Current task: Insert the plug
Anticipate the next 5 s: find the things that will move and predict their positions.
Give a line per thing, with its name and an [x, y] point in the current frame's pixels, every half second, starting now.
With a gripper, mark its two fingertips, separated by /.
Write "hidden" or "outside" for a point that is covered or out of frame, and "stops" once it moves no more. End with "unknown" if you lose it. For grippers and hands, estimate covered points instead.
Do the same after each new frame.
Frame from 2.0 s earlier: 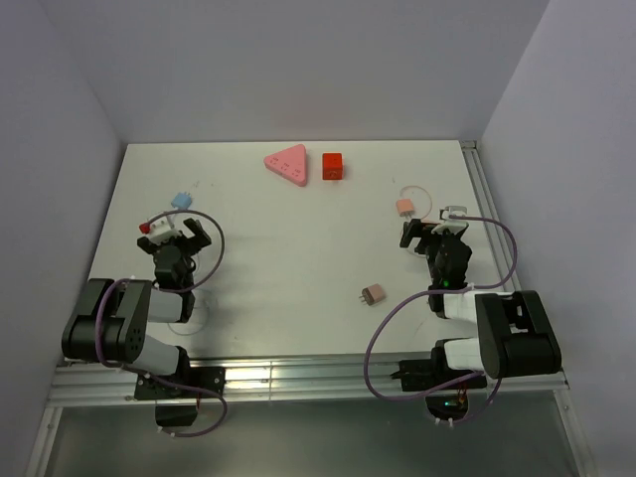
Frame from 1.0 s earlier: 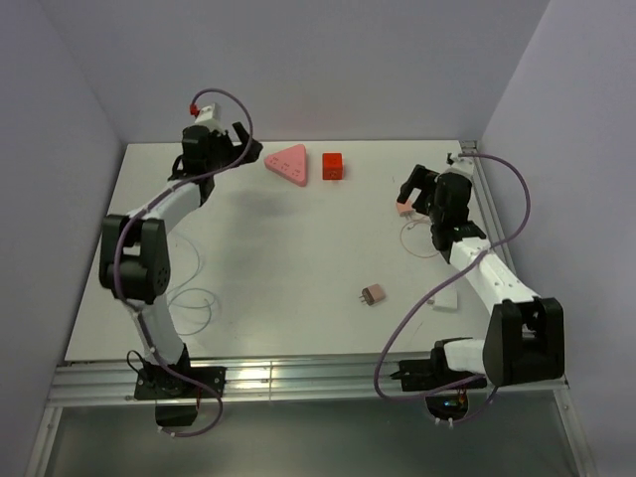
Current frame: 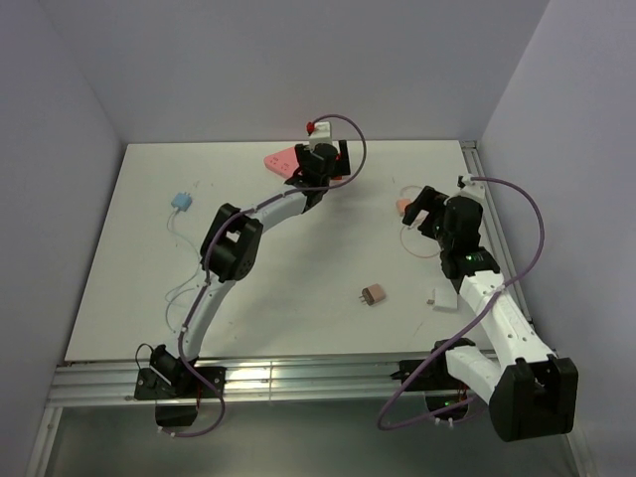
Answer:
red cube socket: [332, 166] hidden [332, 166] [335, 167] [340, 168] [338, 171] [338, 171] [338, 171] [338, 171] [337, 174] [321, 234]
robot's left gripper: [314, 162]/[343, 159] [320, 164]/[348, 162] [322, 157]/[347, 156] [324, 163]/[347, 163] [332, 165]/[332, 165] [324, 194]/[327, 194] [299, 194]/[309, 192] [298, 192]/[309, 189] [298, 191]/[309, 188] [259, 197]/[281, 184] [191, 202]/[217, 182]
robot's right gripper: [409, 207]/[438, 219] [409, 207]/[437, 219] [408, 210]/[435, 223] [409, 208]/[437, 220] [397, 220]/[425, 231] [376, 205]/[404, 214] [342, 186]/[360, 189] [324, 164]/[351, 162] [326, 173]/[352, 168] [328, 175]/[347, 172] [313, 232]/[333, 227]

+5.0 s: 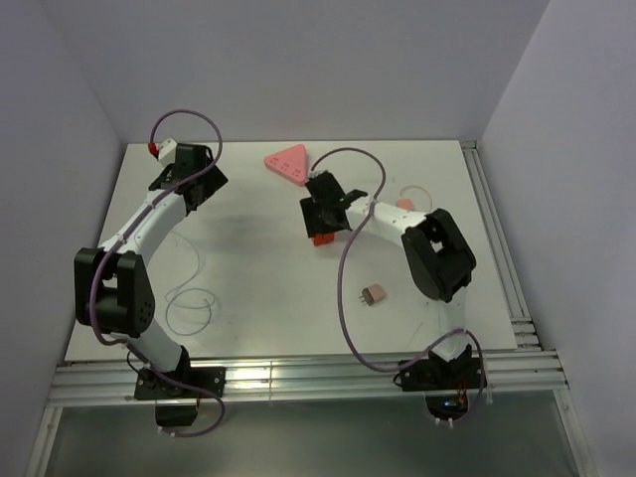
red cube socket: [322, 233] [305, 272] stops
blue charger with cable: hidden hidden hidden hidden [179, 198] [178, 173] [191, 180] [212, 222] [219, 250] stops
robot's left gripper: [191, 202]/[217, 182] [174, 208]/[204, 198] [164, 199]/[192, 200] [169, 201]/[193, 205] [178, 194]/[187, 196] [175, 178]/[186, 175] [195, 195]/[200, 183] [208, 220]/[211, 206] [215, 252]/[216, 237] [216, 256]/[217, 241] [216, 258]/[217, 243]
robot's right gripper: [313, 232]/[333, 227] [295, 272]/[317, 264] [300, 283]/[325, 272] [307, 285]/[331, 272] [309, 284]/[333, 272] [313, 275]/[338, 266] [286, 260]/[307, 252] [227, 335]/[243, 313] [214, 308]/[231, 293] [209, 278]/[234, 267] [209, 264]/[232, 257]

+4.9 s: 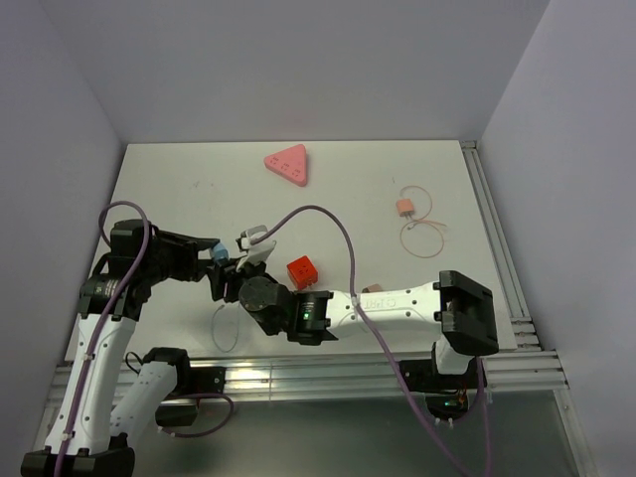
blue charger with cable: [219, 253] [220, 253] [233, 190] [260, 129] hidden [311, 242] [304, 271] [305, 271] [303, 268] [300, 266] [292, 265]
robot's left gripper: [216, 258]/[217, 242] [219, 259]/[220, 244] [193, 252]/[202, 216] [193, 235]/[209, 215] [221, 237]/[242, 223] [245, 273]/[259, 260] [259, 286]/[272, 271] [261, 288]/[276, 272] [263, 285]/[277, 270] [263, 285]/[277, 270] [260, 279]/[274, 265]
robot's right gripper: [208, 265]/[231, 258] [218, 253]/[227, 251] [219, 232]/[230, 229] [255, 127]/[266, 126] [311, 169]/[321, 167] [308, 246]/[317, 241] [299, 273]/[308, 268] [301, 272]/[310, 267] [298, 270]/[307, 265] [295, 267]/[305, 261] [291, 271]/[300, 266]

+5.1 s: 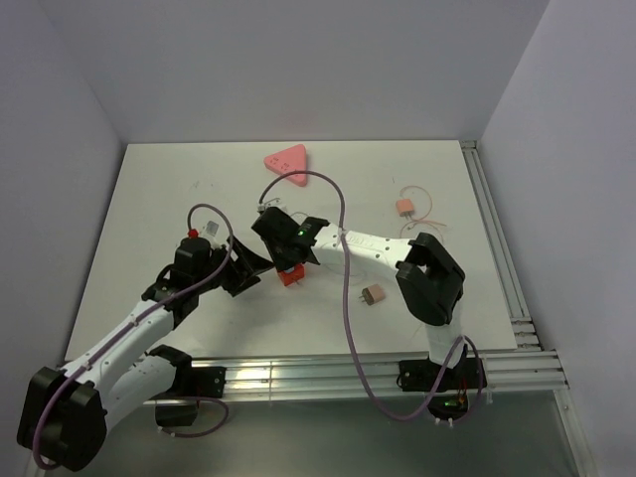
red cube socket: [290, 271] [293, 270] [292, 270] [292, 273] [282, 278] [276, 291] stops
white plug adapter: hidden hidden hidden hidden hidden hidden hidden [443, 299] [443, 299] [443, 299] [430, 291]
robot's left gripper: [259, 279]/[272, 265] [241, 281]/[261, 263] [228, 285]/[249, 267] [225, 288]/[245, 271] [232, 289]/[252, 275] [241, 294]/[258, 279] [240, 297]/[257, 281] [232, 293]/[251, 277] stops
robot's right gripper: [284, 270]/[293, 265] [272, 273]/[298, 262] [281, 275]/[310, 262] [280, 278]/[307, 265] [277, 284]/[296, 276] [268, 297]/[281, 296] [271, 293]/[293, 289] [283, 294]/[310, 285] [344, 255]/[376, 262] [433, 256]/[450, 287] [443, 280]/[452, 311]

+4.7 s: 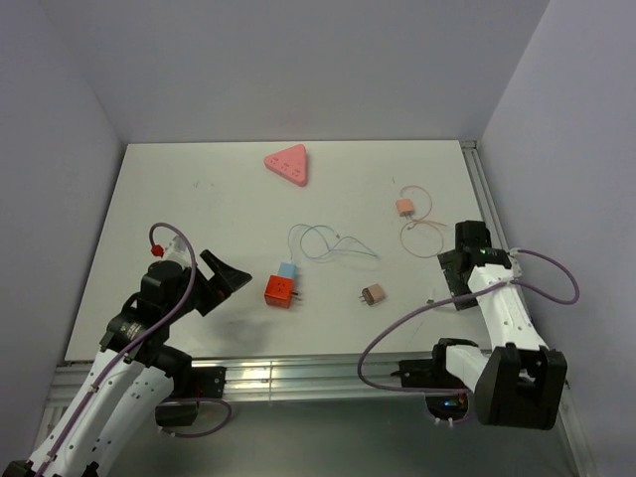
white plug adapter: [443, 299] [419, 283] [394, 268] [324, 273] [342, 267] [384, 280] [400, 293] [395, 286] [318, 258] [302, 259] [298, 264]
robot's left gripper: [228, 293]/[249, 276] [230, 293]/[250, 277] [241, 287]/[258, 275] [256, 271]/[270, 268] [269, 275]/[283, 272] [269, 280]/[283, 275] [268, 283]/[282, 278] [269, 286]/[284, 281] [283, 283]/[298, 281] [280, 275]/[296, 273] [285, 272]/[292, 271]
robot's right gripper: [446, 270]/[458, 303] [441, 290]/[446, 310] [403, 256]/[415, 274] [309, 262]/[326, 273] [302, 255]/[319, 268] [392, 274]/[407, 290] [392, 278]/[408, 291] [388, 275]/[407, 285] [309, 241]/[326, 253] [276, 253]/[295, 264] [267, 257]/[288, 267]

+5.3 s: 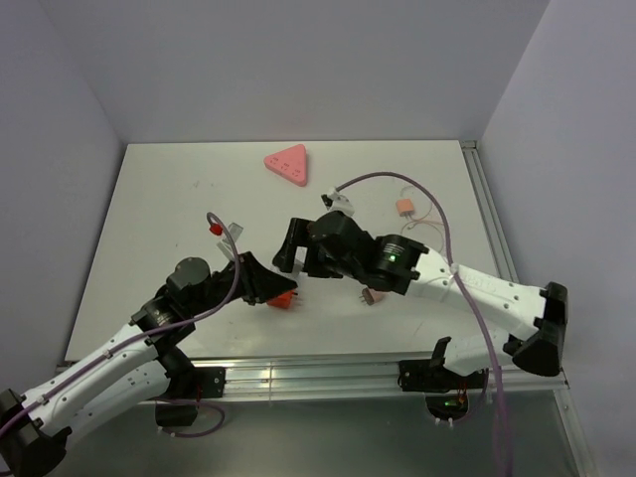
white plug adapter: [295, 266] [295, 294] [293, 295] [290, 281] [284, 274] [283, 276] [283, 278] [283, 279] [280, 278] [285, 265] [292, 246]
robot's left gripper: [290, 282]/[295, 282] [304, 314]/[303, 317] [295, 292]/[299, 304] [266, 259]/[282, 278] [273, 258]/[282, 289] [285, 270]/[293, 296] [282, 273]/[288, 289] [294, 290]/[291, 297] [290, 288]/[283, 295] [292, 287]/[286, 293] [223, 261]/[237, 252]
robot's right gripper: [277, 259]/[311, 263] [299, 297]/[315, 282] [292, 297]/[299, 292] [290, 276]/[299, 280] [282, 267]/[289, 276] [279, 267]/[286, 276] [281, 255]/[301, 269] [301, 287]/[313, 266] [287, 285]/[293, 262] [276, 280]/[280, 267] [288, 248]/[305, 238]

